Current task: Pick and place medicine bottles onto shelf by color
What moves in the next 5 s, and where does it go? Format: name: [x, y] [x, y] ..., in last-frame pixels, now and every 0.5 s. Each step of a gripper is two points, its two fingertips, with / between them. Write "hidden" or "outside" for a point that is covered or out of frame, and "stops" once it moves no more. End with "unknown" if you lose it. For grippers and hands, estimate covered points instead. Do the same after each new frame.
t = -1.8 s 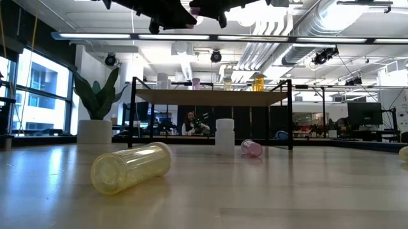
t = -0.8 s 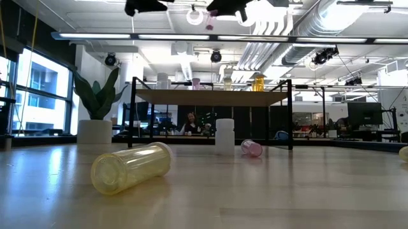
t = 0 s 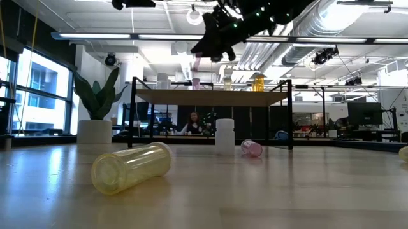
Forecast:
pink medicine bottle: [197, 61] [193, 76] [194, 79] [194, 82] stops
robot's right gripper: [192, 52]/[195, 55] [187, 66]/[190, 68] [188, 69]/[191, 70] [188, 75]/[190, 76] [188, 76]/[191, 77] [189, 78]/[193, 79] [190, 78]/[194, 79] [188, 74]/[193, 76] [184, 59]/[189, 61] [191, 45]/[196, 49] [208, 47]/[212, 52]

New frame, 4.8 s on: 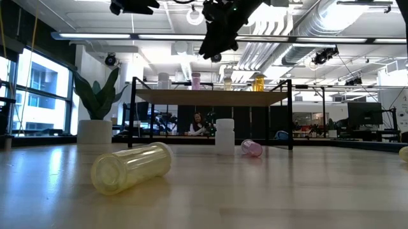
robot's left gripper: [153, 13]/[159, 8] [155, 6]/outside [152, 13]/outside [135, 29]/[139, 12] [135, 33]/[137, 15] [110, 16]/outside [7, 1]/outside outside outside outside outside
robot's right gripper: [201, 53]/[204, 57] [231, 49]/[234, 55] [271, 47]/[275, 56] [302, 62]/[304, 70] [310, 56]/[312, 66] [302, 48]/[308, 59] [289, 28]/[297, 42] [273, 6]/[280, 22] stops

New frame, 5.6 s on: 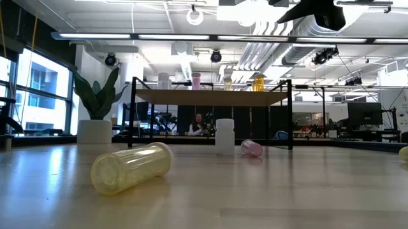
amber medicine bottle: hidden hidden hidden [159, 49] [219, 15] [248, 1] [245, 4] [240, 7] [235, 11] [233, 9] [235, 7]
robot's left gripper: outside outside [31, 123]/[20, 124] [141, 88]/[140, 85] [234, 21]/[237, 13] [253, 4]/outside [251, 15]/[256, 6] [246, 22]/[250, 13] [244, 21]/[248, 11] [240, 19]/[243, 8] [240, 17]/[243, 6]
robot's right gripper: [272, 5]/[278, 21] [270, 2]/[276, 18] outside/[267, 4] outside/[265, 4] outside outside outside outside outside outside outside/[228, 1]

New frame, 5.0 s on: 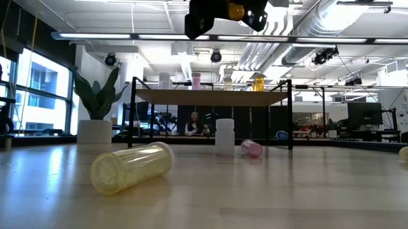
amber medicine bottle: [235, 7] [236, 8] [236, 8] [237, 9] [249, 9] [266, 9] [286, 8] [299, 14] [281, 46] [266, 66] [263, 72]
robot's left gripper: [240, 17]/[243, 6] [241, 17]/[244, 6] [241, 18]/[244, 6] [240, 22]/[246, 1] [225, 42]/[232, 20] [223, 51]/[228, 35] [206, 28]/[210, 18] [182, 9]/[188, 1] [177, 11]/[183, 4] [175, 11]/[181, 7] [174, 12]/[181, 7]
robot's right gripper: outside/[228, 1] outside outside outside outside/[243, 5] outside/[258, 5] outside [300, 14]/[304, 16] [280, 45]/[284, 49] [260, 55]/[263, 58] [261, 68]/[264, 70]

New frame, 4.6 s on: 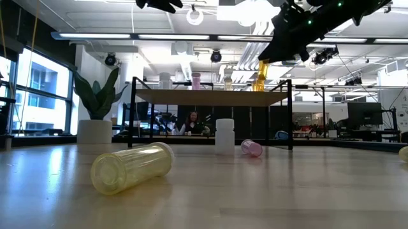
amber medicine bottle: [263, 69] [263, 73] [263, 77] [263, 80] stops
robot's right gripper: [259, 60]/[262, 62] [261, 69]/[265, 71] [261, 69]/[265, 71] [258, 74]/[262, 76] [258, 74]/[263, 77] [257, 71]/[263, 73] [258, 75]/[263, 78] [258, 78]/[264, 80] [257, 77]/[265, 81] [260, 78]/[267, 82] [268, 71]/[275, 78]

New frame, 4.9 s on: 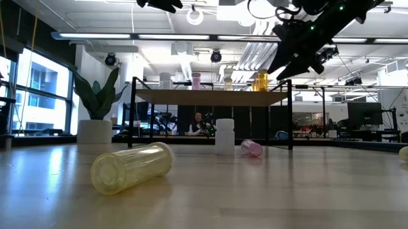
robot's left gripper: [175, 12]/[181, 8] [170, 11]/[175, 8] outside [155, 13]/outside [159, 13]/outside [158, 11]/outside [160, 6]/outside stops
robot's right gripper: [267, 74]/[275, 80] [269, 55]/[276, 68] [255, 3]/[255, 21] outside outside/[304, 13] [344, 24]/[360, 41] [357, 72]/[381, 81] [380, 113]/outside [395, 130]/outside [401, 124]/outside [399, 113]/[385, 112]

